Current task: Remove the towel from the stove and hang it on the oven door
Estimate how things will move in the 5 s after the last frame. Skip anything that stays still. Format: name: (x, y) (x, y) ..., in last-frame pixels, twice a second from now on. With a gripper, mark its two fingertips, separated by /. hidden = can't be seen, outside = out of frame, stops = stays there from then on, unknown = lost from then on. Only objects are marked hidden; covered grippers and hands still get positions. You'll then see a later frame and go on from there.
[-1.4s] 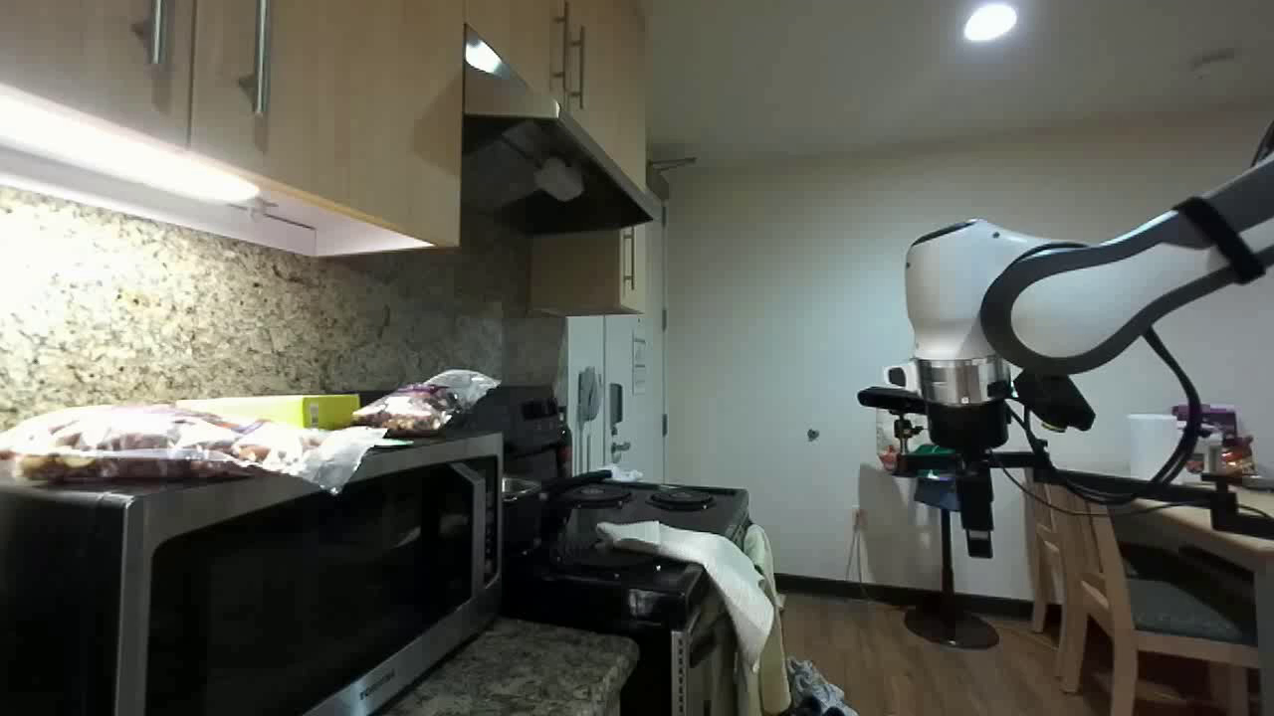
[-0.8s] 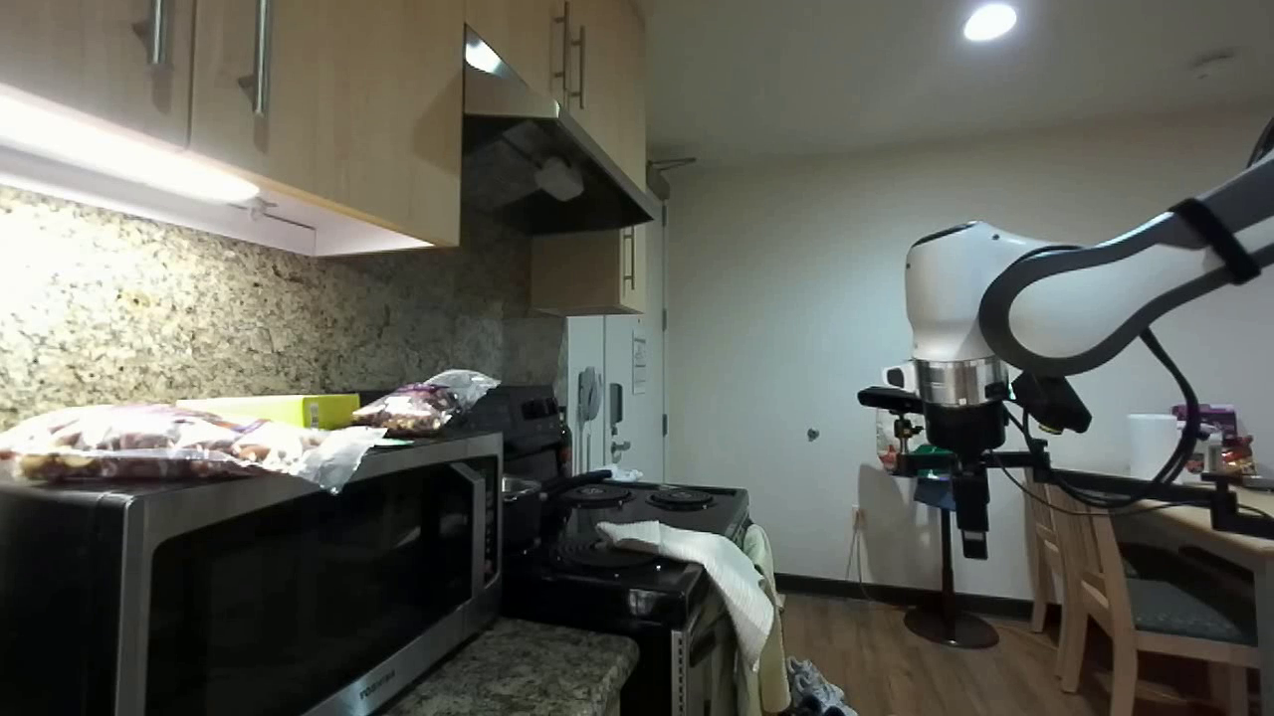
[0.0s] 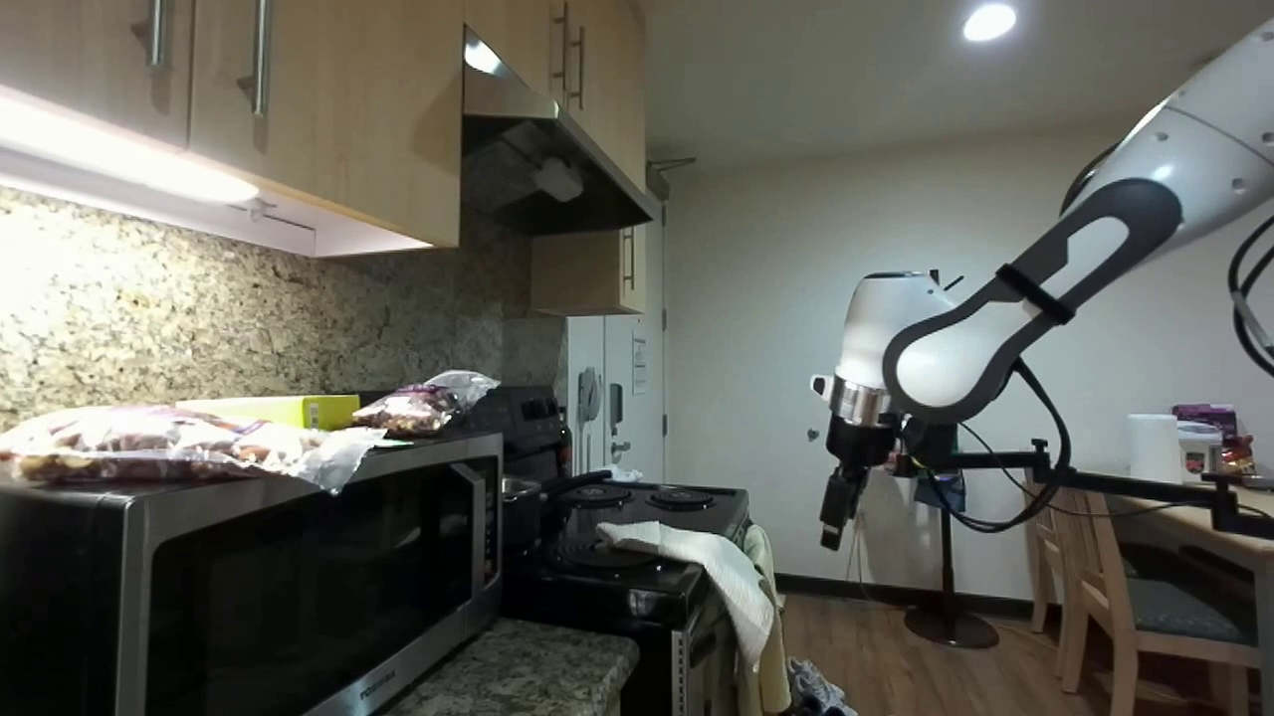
white towel: (707, 569) (707, 569) (707, 569) (707, 569) (707, 569) (707, 569) (725, 553) (769, 539) (796, 544) (786, 558) (768, 563)
gripper: (846, 517)/(830, 545) (787, 519)/(763, 546) (762, 547)/(734, 573) (742, 565)/(714, 593) (733, 567)/(712, 589) (724, 571)/(716, 579) (725, 529)/(722, 532) (773, 482)/(770, 485) (812, 493)/(809, 496) (789, 516)/(786, 519) (777, 483)/(774, 486)

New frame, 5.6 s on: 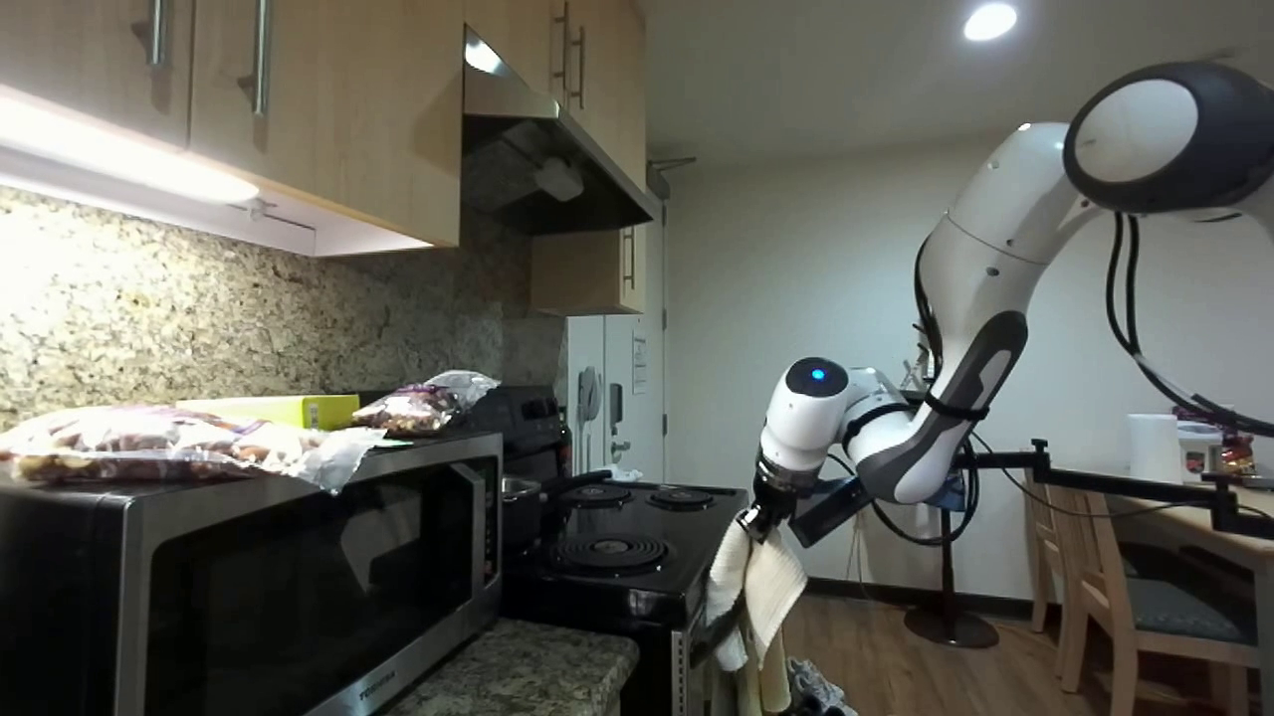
white towel: (754, 587) (756, 618) (772, 621) (766, 552) (752, 570) (754, 617) (747, 612) (746, 599) (746, 609) stops
gripper: (765, 533)/(761, 535) (764, 577)/(760, 580) (793, 581)/(789, 583) (776, 501)/(772, 504) (754, 511)/(751, 513) (756, 572)/(752, 575) (747, 566)/(743, 569) (744, 548)/(741, 550) (749, 557)/(744, 561) (752, 553)/(729, 570) (757, 531)/(723, 555)

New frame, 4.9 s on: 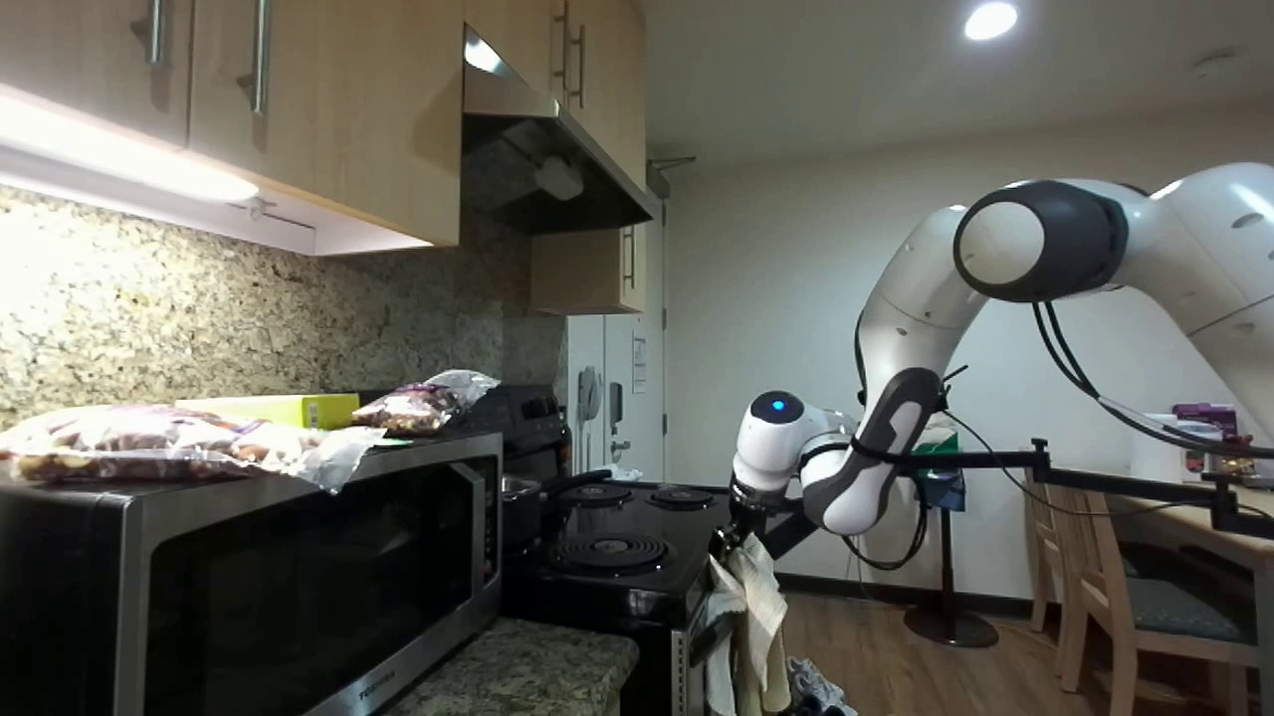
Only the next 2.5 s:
gripper: (758, 539)/(724, 563) (751, 510)/(717, 532) (759, 463)/(727, 481) (800, 450)/(774, 468) stops

